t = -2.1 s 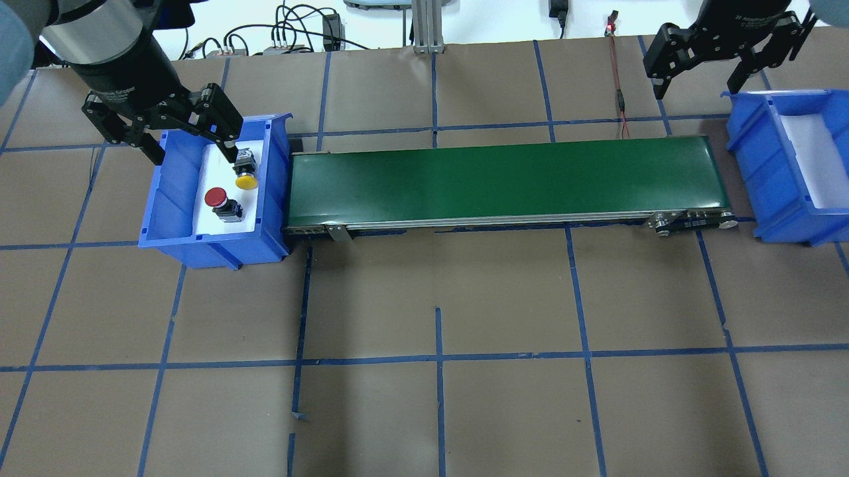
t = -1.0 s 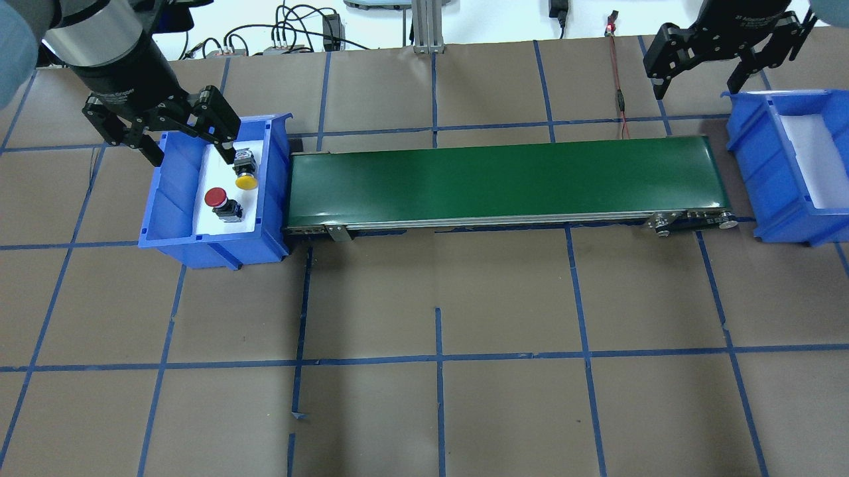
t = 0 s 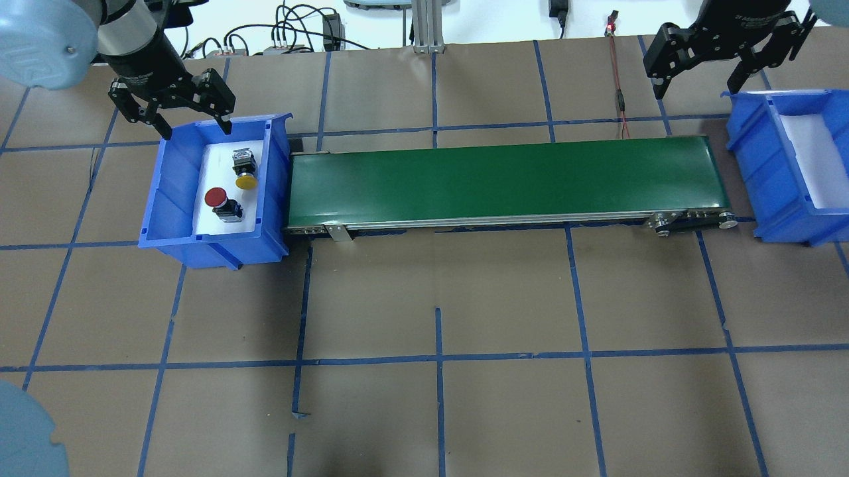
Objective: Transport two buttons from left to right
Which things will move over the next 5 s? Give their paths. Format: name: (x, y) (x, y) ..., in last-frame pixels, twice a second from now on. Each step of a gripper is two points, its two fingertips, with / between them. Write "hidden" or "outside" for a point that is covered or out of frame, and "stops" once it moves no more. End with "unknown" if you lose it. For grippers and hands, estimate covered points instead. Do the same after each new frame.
red push button: (223, 205) (223, 205) (223, 205) (223, 205) (223, 205) (221, 202) (214, 192) (231, 162) (296, 151) (330, 162) (343, 168)
robot's left gripper: (172, 136)/(227, 130) (170, 156)/(221, 149) (184, 183)/(233, 178) (189, 196)/(236, 190) (193, 200)/(236, 194) (214, 206)/(233, 203) (205, 192)/(224, 189) (214, 161)/(235, 159) (288, 154)/(309, 154) (325, 163)/(344, 163) (330, 169)/(350, 167)

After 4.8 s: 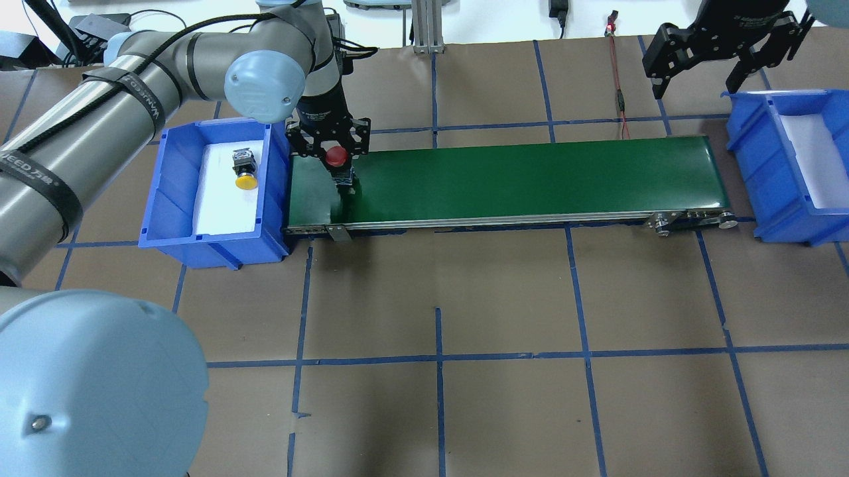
red push button: (341, 167) (346, 169) (351, 171) (358, 171) (364, 169) (371, 168) (377, 167) (384, 167) (391, 167) (398, 167) (404, 166)
robot's left gripper: (330, 167)/(349, 166) (320, 165)/(360, 162) (288, 126)/(340, 123) (210, 113)/(263, 112) (180, 119)/(230, 123) (183, 137)/(230, 138) (194, 149)/(238, 147) (175, 162)/(223, 158) (193, 166)/(240, 159) (202, 170)/(247, 162) (208, 177)/(251, 164)
robot's right gripper: (660, 94)/(728, 88) (661, 94)/(730, 88) (662, 95)/(731, 89) (678, 99)/(744, 90) (692, 106)/(748, 84) (678, 109)/(725, 82) (678, 106)/(722, 75) (688, 126)/(707, 83) (706, 134)/(707, 91) (736, 141)/(737, 100) (736, 136)/(744, 95)

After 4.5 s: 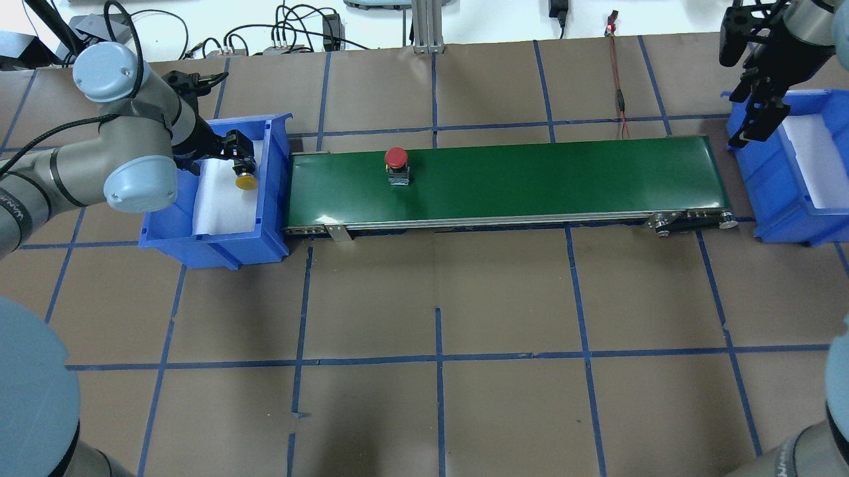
red push button: (398, 167) (404, 166) (411, 166) (418, 166) (424, 165) (430, 164) (438, 164) (446, 164) (453, 164) (461, 163) (468, 163)
yellow push button: (245, 170) (246, 170) (246, 170) (244, 170) (239, 170) (237, 171) (233, 170) (224, 165) (214, 159) (229, 156) (276, 158)
robot's left gripper: (202, 171)/(247, 162) (209, 177)/(252, 165) (223, 176)/(263, 163) (225, 179)/(258, 169) (230, 179)/(250, 172) (228, 185)/(247, 179) (229, 181)/(243, 176) (214, 172)/(228, 167) (198, 165)/(214, 158) (222, 159)/(238, 147) (288, 166)/(302, 151)
robot's right gripper: (736, 142)/(737, 100) (736, 135)/(744, 94) (732, 131)/(745, 91) (717, 117)/(751, 84) (669, 110)/(721, 95) (642, 117)/(699, 113) (650, 110)/(710, 107) (642, 105)/(702, 106) (646, 104)/(708, 105) (640, 113)/(703, 113) (631, 111)/(693, 111)

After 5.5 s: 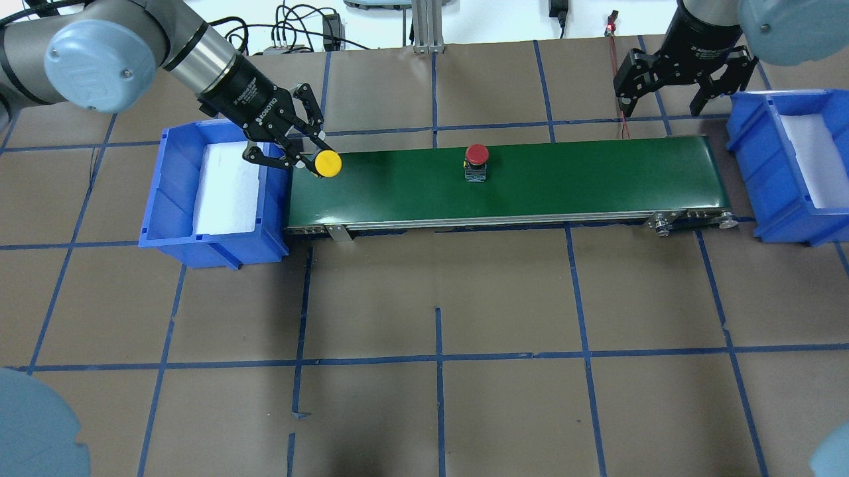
red push button: (476, 163) (483, 163) (491, 162) (495, 162) (504, 162) (512, 162) (519, 160) (527, 160) (534, 160) (542, 159) (550, 159)
yellow push button: (322, 163) (338, 164) (349, 166) (350, 176) (357, 165) (364, 155) (380, 152) (389, 155) (397, 158) (399, 161) (399, 165)
robot's left gripper: (320, 170)/(331, 154) (336, 171)/(345, 156) (348, 173)/(357, 159) (339, 189)/(351, 176) (348, 176)/(359, 163) (362, 159)/(371, 146) (379, 155)/(387, 141) (387, 155)/(394, 141) (394, 160)/(402, 147) (396, 163)/(404, 150) (397, 167)/(405, 154)

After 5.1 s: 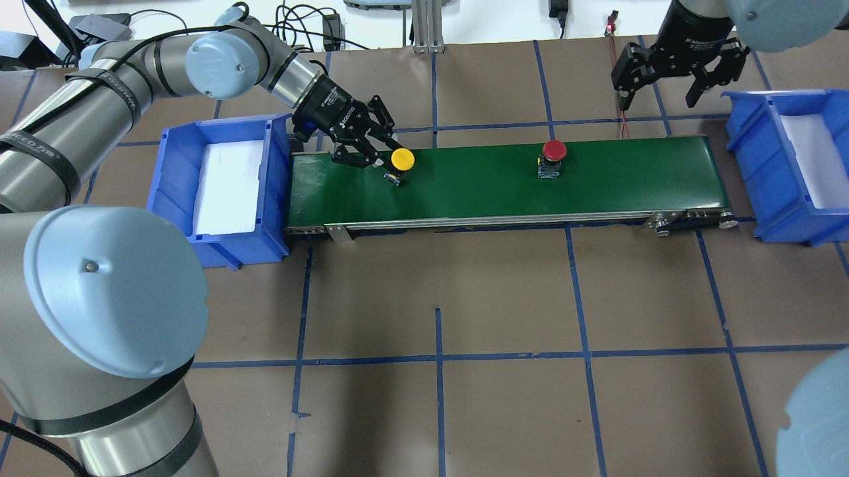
red push button: (552, 159) (560, 159) (568, 159) (576, 159) (583, 158) (591, 155) (624, 147) (732, 133) (837, 119) (848, 117) (841, 148)
yellow push button: (399, 166) (400, 176) (409, 183) (419, 186) (427, 186) (435, 186) (442, 185) (451, 185) (459, 184) (468, 184) (474, 183)
robot's left gripper: (397, 168)/(405, 154) (394, 177)/(410, 150) (393, 176)/(410, 148) (391, 174)/(410, 143) (330, 163)/(360, 122) (246, 159)/(291, 121) (188, 178)/(247, 148) (158, 141)/(227, 131) (150, 118)/(221, 115) (163, 119)/(232, 114) (186, 133)/(255, 127)
robot's right gripper: (628, 106)/(688, 103) (624, 105)/(684, 103) (597, 126)/(653, 123) (576, 145)/(628, 142) (570, 151)/(619, 149) (572, 152)/(613, 149) (596, 136)/(619, 135) (718, 90)/(743, 87) (838, 104)/outside outside outside

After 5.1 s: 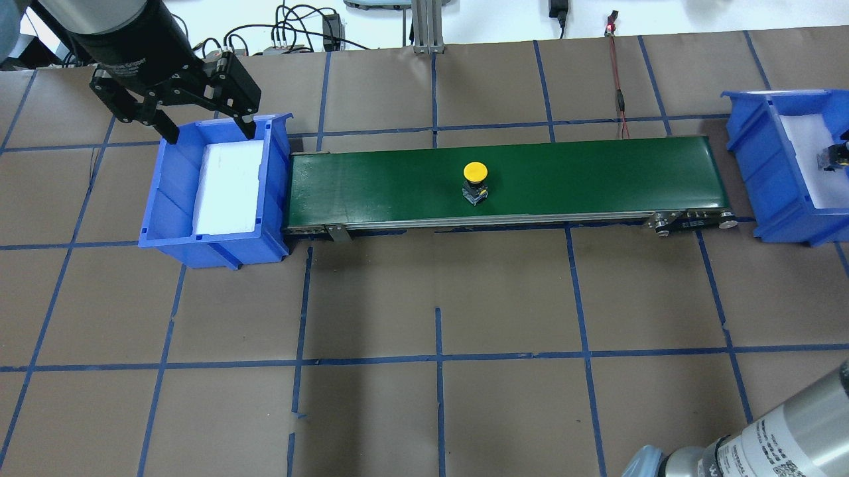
red push button: (840, 154) (840, 159) (841, 165) (841, 171) (841, 171) (841, 171) (841, 171) (841, 171) hidden hidden hidden
yellow push button: (475, 183) (483, 183) (491, 183) (499, 183) (507, 182) (514, 182) (524, 182) (531, 181) (539, 180) (547, 179) (555, 179)
robot's left gripper: (181, 138)/(251, 132) (165, 142)/(237, 139) (163, 148)/(236, 142) (159, 144)/(232, 137) stops
robot's right gripper: outside outside outside outside (795, 92)/(769, 50) (686, 118)/(666, 75) (628, 171)/(612, 124) (614, 195)/(604, 147) (626, 192)/(612, 148) (629, 186)/(616, 142) (600, 191)/(586, 147)

